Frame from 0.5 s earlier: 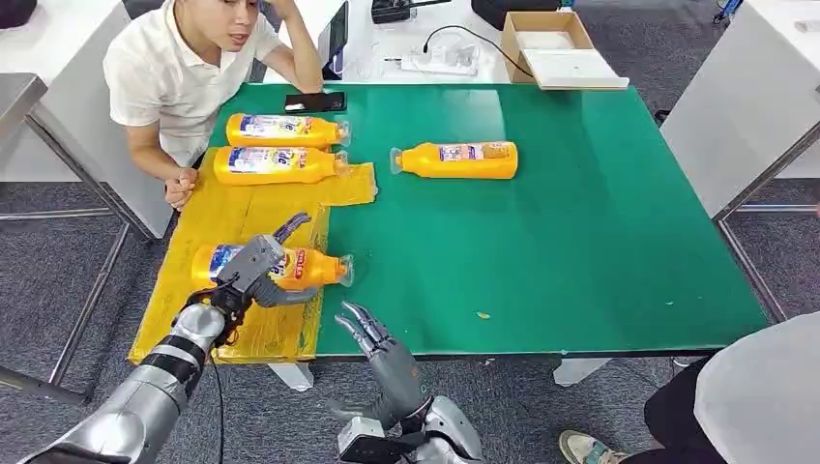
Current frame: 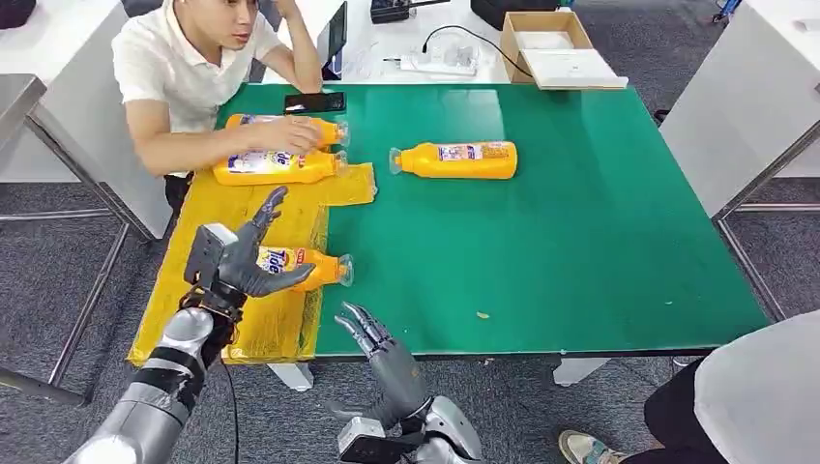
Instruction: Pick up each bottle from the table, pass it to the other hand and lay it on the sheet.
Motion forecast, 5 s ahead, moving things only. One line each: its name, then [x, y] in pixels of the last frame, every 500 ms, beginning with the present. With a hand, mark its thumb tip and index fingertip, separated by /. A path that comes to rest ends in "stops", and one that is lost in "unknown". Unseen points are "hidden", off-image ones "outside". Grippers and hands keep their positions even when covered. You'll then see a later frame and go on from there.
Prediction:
orange detergent bottle: [456, 160] [457, 205] [457, 250] [458, 286] [459, 285] [459, 279] [459, 277] [454, 269] [449, 269] [422, 267] [378, 282]
orange detergent bottle: [270, 268] [270, 268] [270, 268] [269, 258] [265, 213] [272, 197] stops
white cylinder with black end: hidden hidden hidden [776, 71] [748, 89] [739, 104] [737, 137] [720, 140] [750, 106] [799, 116] hidden
left robot hand: [314, 267]/[284, 188] [307, 289]/[274, 217] [301, 311]/[263, 245] [300, 327]/[258, 262] [319, 320]/[271, 238] [327, 318]/[279, 235] [333, 317]/[286, 233] [343, 310]/[301, 227] [344, 309]/[303, 228] [322, 313]/[278, 254] [326, 324]/[284, 256]
right robot hand: [332, 406]/[336, 317] [382, 381]/[394, 301] [433, 355]/[452, 285] [478, 331]/[502, 268] [500, 317]/[518, 252] [498, 308]/[513, 245] [493, 304]/[506, 241] [487, 290]/[496, 249] [485, 292]/[494, 252] [464, 311]/[471, 261] [421, 327]/[433, 270]
seated man's left hand (as seen in image): [305, 149]/[323, 138] [333, 182]/[345, 186] [361, 216]/[367, 235] [367, 234]/[368, 265] [297, 198]/[298, 229] [276, 199]/[276, 224] [245, 247]/[243, 260] [245, 251]/[242, 264] [244, 251]/[241, 264] [242, 248]/[240, 261] [233, 244]/[229, 257]
seated man's right hand (as seen in image): [270, 3]/[260, 0] outside outside outside outside [265, 9]/[249, 1] [265, 29]/[225, 9] [270, 38]/[232, 13] [270, 32]/[236, 4] [274, 24]/[244, 2] [274, 20]/[248, 1]
bystander's hand: outside outside outside [773, 81]/[740, 62] [745, 98]/[712, 85] [737, 113]/[703, 101] [733, 149]/[709, 133] [716, 151]/[691, 138] [748, 105]/[715, 104] [804, 130]/[771, 112] outside

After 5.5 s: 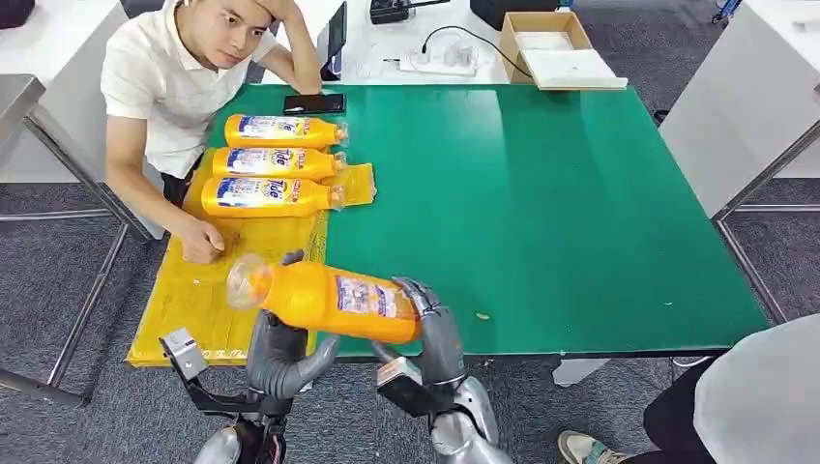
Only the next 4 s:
orange detergent bottle: [331, 301] [295, 327] [273, 317] [281, 301] [271, 279] [257, 279] [256, 283] [264, 276] [273, 270]
white cylinder with black end: hidden hidden hidden hidden [803, 311] [754, 303] [714, 286] [761, 249] [811, 215]
left robot hand: [337, 337]/[300, 251] [338, 342]/[309, 255] [318, 332]/[309, 283] [325, 314]/[299, 278] [312, 298]/[274, 268] [288, 295]/[265, 258] [279, 295]/[271, 253] [288, 287]/[289, 248] [296, 282]/[305, 242]
right robot hand: [374, 342]/[393, 279] [343, 367]/[352, 297] [320, 377]/[337, 294] [315, 385]/[335, 299] [359, 378]/[367, 300] [391, 372]/[395, 299] [388, 378]/[391, 303] [372, 387]/[375, 308] [363, 385]/[373, 310]
seated man's left hand (as seen in image): [222, 240]/[217, 253] [178, 211]/[173, 229] [191, 192]/[184, 213] [193, 183]/[188, 203] [196, 177]/[190, 195] [196, 178]/[191, 194] [196, 180]/[191, 194] [196, 181]/[191, 195] outside
seated man's right hand (as seen in image): [273, 18]/[250, 0] [251, 24]/[218, 4] outside [187, 49]/[180, 52] outside outside outside outside outside
bystander's hand: outside outside outside outside [817, 301]/[774, 305] [773, 284]/[719, 293] [736, 255]/[672, 274] [777, 225]/[716, 241] [817, 205]/[765, 208]

